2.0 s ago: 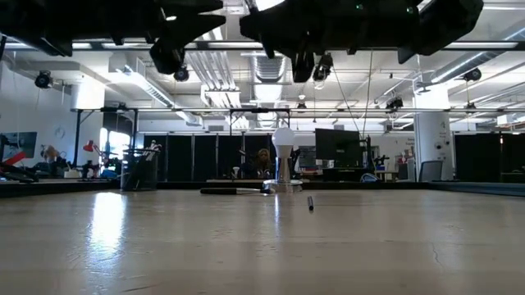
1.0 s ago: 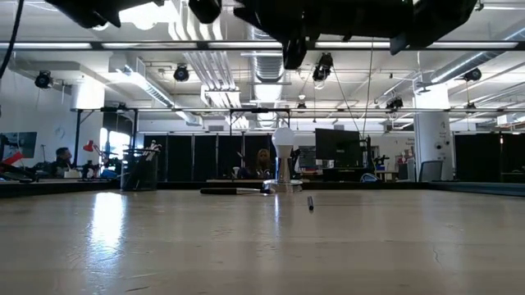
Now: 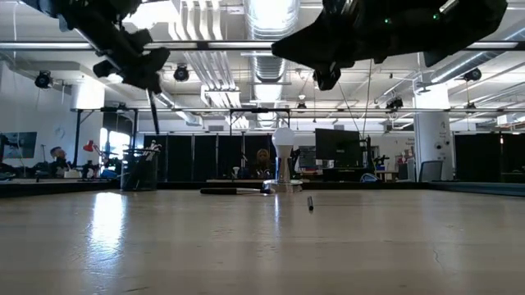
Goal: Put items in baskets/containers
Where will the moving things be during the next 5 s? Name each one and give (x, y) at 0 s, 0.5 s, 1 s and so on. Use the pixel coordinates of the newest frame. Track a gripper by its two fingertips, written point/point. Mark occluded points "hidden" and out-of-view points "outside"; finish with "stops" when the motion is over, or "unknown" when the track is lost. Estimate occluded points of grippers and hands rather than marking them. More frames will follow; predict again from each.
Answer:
black makeup brush: (151, 98) (140, 132) (131, 158) (132, 160) stops
thin black makeup brush: (310, 202) (310, 202) (310, 202) (310, 202) (310, 202) (310, 202) (310, 202) (308, 183) (297, 159) (254, 114) (219, 85)
robot's left gripper: (157, 90)/(158, 90) (145, 122)/(147, 122) (136, 138)/(142, 140) (157, 107)/(162, 106) (198, 106)/(198, 106) (205, 129)/(205, 129) (205, 139)/(205, 139) (204, 138)/(204, 138) (213, 129)/(213, 121) (226, 106)/(227, 90) (233, 88)/(234, 70)
robot's right gripper: (273, 52)/(273, 52) (273, 54)/(273, 54) (274, 56)/(274, 56) (276, 69)/(276, 69) (290, 125)/(290, 125) (318, 158)/(314, 159) (313, 196)/(303, 196) (313, 208)/(311, 208) (304, 164)/(303, 164) (278, 117)/(278, 117) (261, 88)/(261, 88)

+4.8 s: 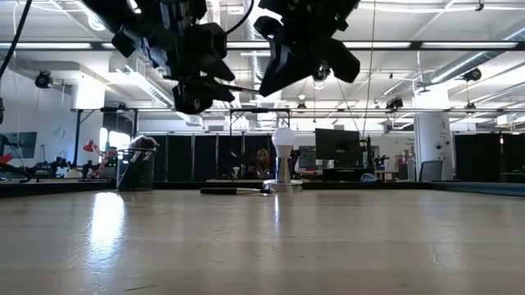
thin black makeup brush: (228, 87) (204, 81) (203, 98) (170, 100) (151, 112) (141, 143) (136, 160) stops
robot's left gripper: (228, 96)/(229, 79) (241, 92)/(242, 82) (238, 95)/(238, 94) (196, 100)/(196, 100) (153, 102)/(154, 102) (157, 126)/(157, 126) (151, 126)/(158, 126) (174, 105)/(174, 105) (200, 87)/(200, 87) (217, 104)/(217, 104) (218, 108)/(218, 108)
robot's right gripper: (265, 94)/(265, 94) (259, 84)/(259, 84) (273, 77)/(270, 75) (290, 90)/(290, 90) (290, 92)/(290, 92) (290, 91)/(290, 91) (290, 91)/(290, 91) (359, 122)/(359, 122) (521, 134)/(521, 134) outside outside

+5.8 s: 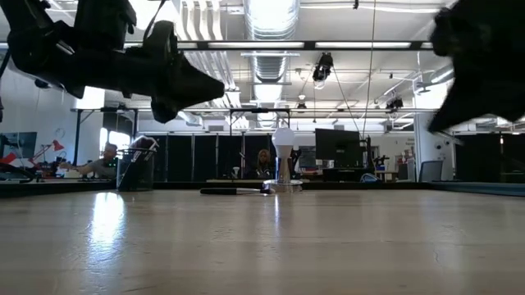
thin black makeup brush: (443, 134) (332, 84) (286, 46) (278, 34) (247, 41) (195, 77) (155, 117) (141, 143) (137, 163) stops
robot's left gripper: (220, 93)/(221, 88) (227, 55)/(226, 45) (261, 38)/(261, 27) (275, 13)/(275, 1) (268, 20)/(268, 19) (195, 78)/(196, 78) (157, 109)/(158, 109) (147, 134)/(149, 134) (158, 122)/(164, 122) (189, 111)/(192, 108) (188, 110)/(189, 106)
robot's right gripper: (433, 134)/(433, 134) (316, 48)/(316, 48) (284, 9)/(284, 9) outside (274, 2)/(273, 5) (284, 26)/(283, 28) (283, 30)/(283, 30) (283, 33)/(283, 33) (294, 94)/(294, 94) (285, 154)/(289, 157) (269, 190)/(275, 190)

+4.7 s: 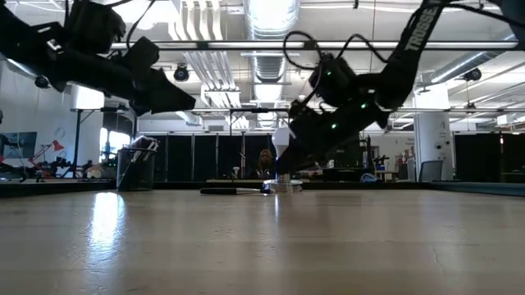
thick black and silver makeup brush: (236, 191) (232, 191) (235, 166) (227, 107) (220, 80) (198, 87) (159, 94) (137, 116) (141, 138) (140, 162) (140, 163)
robot's left gripper: (191, 105)/(193, 101) (187, 111)/(189, 106) (191, 100)/(191, 94) (215, 84)/(215, 72) (243, 79)/(242, 61) (234, 73)/(235, 71) (174, 82)/(176, 82) (145, 102)/(147, 102) (150, 122)/(152, 122) (147, 130)/(153, 130) (158, 122)/(158, 122)
robot's right gripper: (273, 169)/(278, 171) (261, 195)/(265, 194) (269, 171)/(269, 171) (263, 88)/(263, 88) (258, 72)/(258, 71) (265, 62)/(263, 60) (288, 74)/(288, 73) (288, 76)/(288, 76) (287, 73)/(287, 73) (287, 71)/(287, 71) (292, 77)/(292, 77)

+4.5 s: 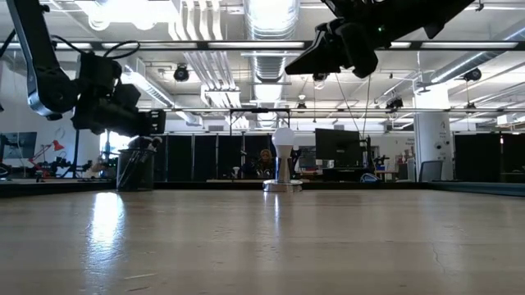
robot's left gripper: (147, 130)/(153, 130) (158, 122)/(158, 122) (183, 89)/(183, 89) (168, 71)/(168, 71) (141, 67)/(141, 67) (130, 76)/(130, 76) (134, 83)/(134, 83) (135, 85)/(135, 85) (137, 92)/(137, 92) stops
robot's right gripper: (287, 71)/(287, 71) (292, 77)/(292, 77) (332, 71)/(332, 71) (400, 56)/(400, 56) (412, 73)/(412, 73) (409, 76)/(409, 76) (405, 90)/(405, 90) (408, 75)/(408, 75) (404, 82)/(404, 82) stops

